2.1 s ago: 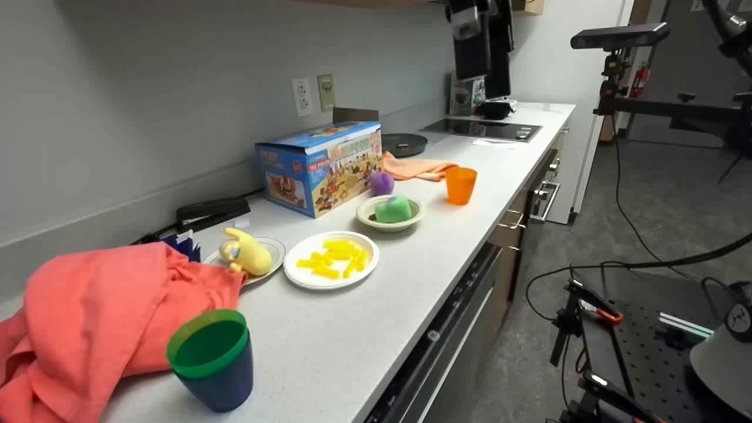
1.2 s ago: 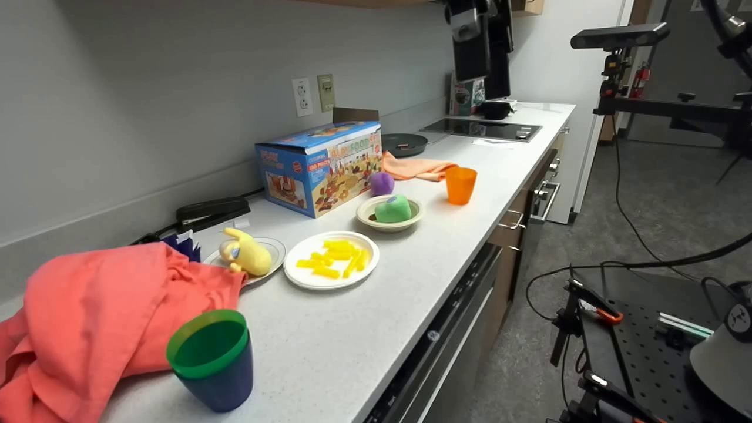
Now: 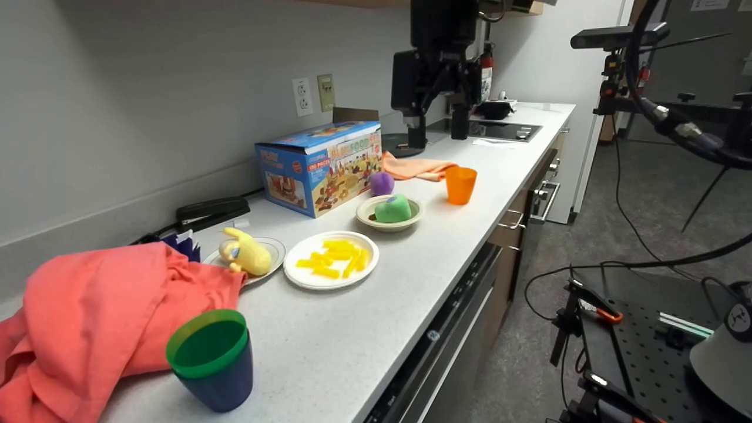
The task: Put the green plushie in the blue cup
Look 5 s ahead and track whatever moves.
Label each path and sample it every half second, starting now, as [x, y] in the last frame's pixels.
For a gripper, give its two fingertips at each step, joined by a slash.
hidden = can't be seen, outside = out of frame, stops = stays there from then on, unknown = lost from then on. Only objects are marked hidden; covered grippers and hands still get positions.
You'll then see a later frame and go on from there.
green plushie: [392, 210] [392, 210] [392, 210] [392, 210] [392, 210] [392, 210] [392, 210] [391, 210] [383, 204] [351, 192] [308, 197]
black robot gripper: [417, 147]/[459, 139] [412, 151]/[453, 141] [410, 160]/[451, 147] [417, 174]/[454, 159] [409, 188]/[445, 174] [392, 193]/[430, 181] [387, 204]/[425, 192] [381, 210]/[413, 199] [376, 202]/[391, 196] [348, 188]/[357, 184] [305, 193]/[313, 189]

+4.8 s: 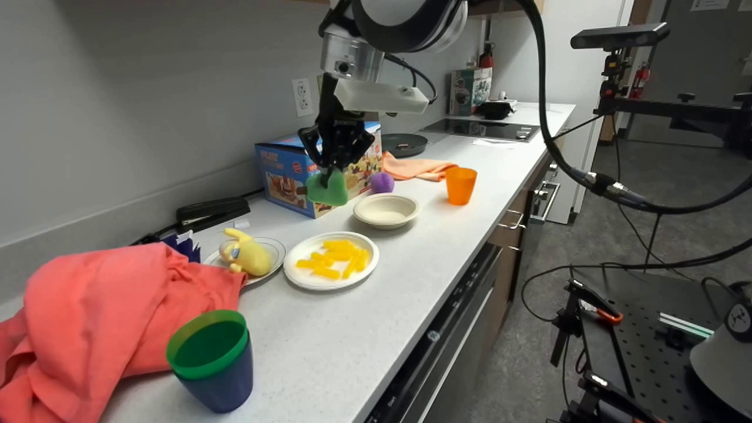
green plushie: [327, 188] [280, 211] [246, 228] [238, 239] [246, 235] [257, 227] [261, 224] [261, 224] [259, 227] [242, 255] [215, 303]
black robot gripper: [323, 184]/[331, 181] [277, 206]/[284, 202] [242, 223]/[251, 218] [235, 234]/[244, 227] [244, 230]/[251, 224] [256, 223]/[261, 217] [259, 221]/[264, 215] [259, 221]/[264, 215] [258, 225]/[262, 219] [240, 250]/[246, 242] [215, 298]/[222, 286]

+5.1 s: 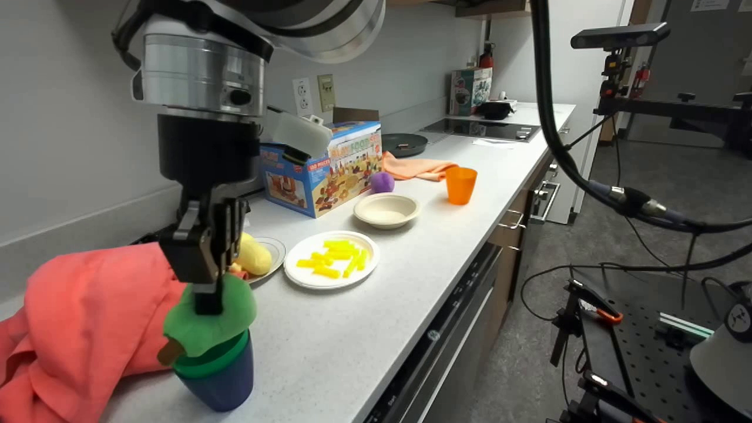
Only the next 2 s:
green plushie: [208, 316] [200, 318] [200, 330] stops
black robot gripper: [208, 311]/[216, 298] [199, 313]/[208, 300] [197, 327]/[207, 311] [161, 322]/[192, 284] [139, 318]/[183, 268]

